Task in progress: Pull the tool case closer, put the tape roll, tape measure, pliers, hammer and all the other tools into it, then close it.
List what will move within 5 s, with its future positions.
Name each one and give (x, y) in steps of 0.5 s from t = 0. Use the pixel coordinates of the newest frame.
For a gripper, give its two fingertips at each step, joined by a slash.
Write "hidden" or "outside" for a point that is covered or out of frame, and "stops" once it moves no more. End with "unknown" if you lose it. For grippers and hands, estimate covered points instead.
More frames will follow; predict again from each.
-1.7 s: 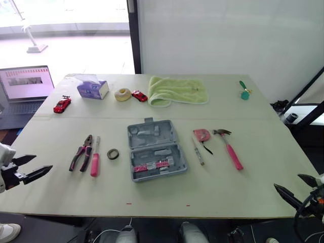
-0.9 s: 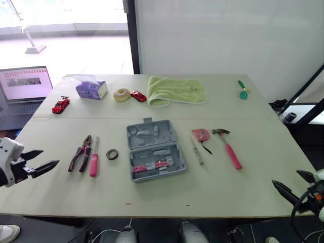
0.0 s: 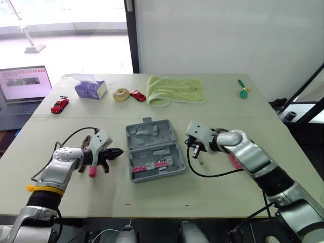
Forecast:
grey tool case: (155, 150) (155, 153) (155, 155) (156, 175) (157, 187) (157, 190) stops
left gripper: (122, 150)/(124, 151) (127, 151)/(129, 152) (132, 152)/(134, 153) (130, 169)/(131, 170) (128, 180)/(129, 181) (121, 179)/(122, 180) (110, 171)/(112, 173) (100, 164)/(102, 166) (88, 156)/(93, 160) (76, 147)/(86, 156) (75, 141)/(86, 155)
right gripper: (185, 141)/(186, 143) (180, 144)/(181, 146) (176, 146)/(176, 148) (179, 165)/(179, 167) (180, 175)/(180, 177) (187, 175)/(187, 177) (199, 171)/(198, 173) (210, 167)/(209, 170) (220, 159)/(215, 165) (227, 146)/(217, 159) (222, 138)/(210, 157)

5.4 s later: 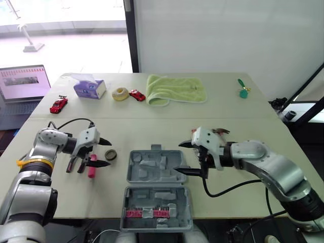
black tape roll: (112, 154) (112, 154) (119, 146) (125, 141) (130, 147) (134, 154) (137, 154) (138, 154) (139, 156) stops
left gripper: (112, 145)/(111, 164) (114, 150)/(113, 169) (121, 146)/(121, 156) (128, 144)/(128, 147) (132, 150)/(132, 154) (137, 157)/(135, 160) (141, 157)/(138, 161) (142, 157)/(139, 161) (143, 156)/(139, 165) (145, 146)/(139, 161) (146, 143)/(141, 158)

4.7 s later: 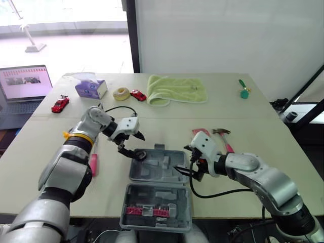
left gripper: (145, 140)/(140, 158) (146, 146)/(142, 159) (146, 151)/(144, 160) (145, 151)/(144, 159) (144, 147)/(144, 157) (144, 145)/(145, 154) (144, 146)/(145, 154) (142, 150)/(145, 158) (142, 145)/(144, 153) (115, 146)/(117, 154) (39, 167)/(51, 175)
right gripper: (183, 147)/(174, 167) (183, 148)/(173, 167) (183, 148)/(172, 168) (182, 148)/(172, 168) (182, 149)/(172, 169) (182, 149)/(172, 169) (182, 149)/(172, 169) (182, 149)/(172, 169) (186, 146)/(174, 165) (211, 147)/(197, 163) (267, 160)/(248, 173)

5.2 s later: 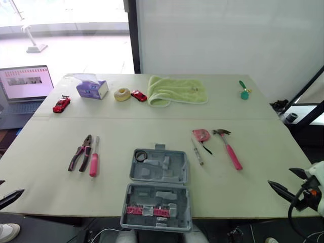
pink tape measure: (201, 135) (201, 135) (201, 135) (200, 135) (199, 134) (198, 134) (200, 137) (210, 151) (218, 183) (214, 195) (214, 195)
left gripper: (5, 181)/(25, 189) (43, 168)/(59, 179) (112, 159)/(119, 179) (112, 160)/(119, 181) (111, 161)/(118, 183) (111, 161)/(118, 183) (114, 158)/(122, 180) (117, 155)/(126, 177) (114, 158)/(121, 179) (114, 160)/(119, 182) (117, 161)/(121, 184)
right gripper: (289, 169)/(267, 181) (277, 162)/(255, 172) (216, 150)/(206, 152) (212, 148)/(202, 149) (209, 145)/(198, 146) (206, 143)/(197, 142) (206, 145)/(204, 145) (214, 158)/(212, 158) (218, 193)/(215, 193) (217, 204)/(212, 205) (229, 185)/(215, 198)

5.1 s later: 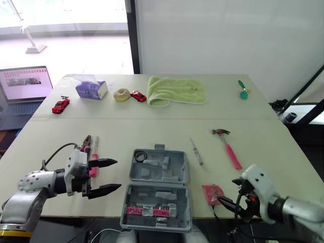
pink tape measure: (214, 195) (214, 195) (214, 196) (207, 187) (188, 166) (179, 158) (176, 160) stops
left gripper: (118, 161)/(121, 185) (119, 163)/(118, 191) (117, 166)/(115, 196) (115, 168)/(112, 198) (112, 167)/(110, 196) (113, 166)/(111, 195) (114, 167)/(113, 196) (117, 166)/(115, 195) (119, 165)/(118, 193) (121, 164)/(120, 192) (121, 164)/(121, 192)
right gripper: (232, 181)/(216, 197) (211, 180)/(217, 210) (210, 183)/(214, 208) (203, 178)/(205, 197) (186, 159)/(187, 175) (178, 153)/(177, 167) (175, 154)/(173, 168) (176, 154)/(174, 166) (178, 153)/(174, 164) stops

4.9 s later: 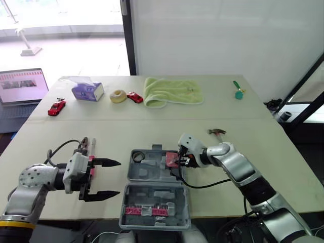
pink and black pliers: (79, 155) (79, 155) (80, 155) (81, 154) (82, 154) (82, 154) (82, 154) (82, 154) (81, 153) (68, 137) (113, 164)
left gripper: (121, 164)/(120, 192) (121, 162)/(121, 190) (93, 166)/(98, 189) (65, 170)/(75, 188) (37, 174)/(53, 187) (57, 154)/(76, 157) (81, 149)/(91, 149) (84, 149)/(94, 152) (87, 148)/(92, 151) (76, 130)/(80, 134) (119, 157)/(122, 167)
right gripper: (178, 153)/(175, 162) (176, 156)/(175, 164) (209, 163)/(202, 172) (243, 169)/(230, 181) (277, 175)/(258, 189) (224, 149)/(211, 169) (193, 152)/(185, 179) (191, 152)/(181, 178) (193, 152)/(182, 177) (192, 148)/(183, 174) (154, 145)/(150, 172)

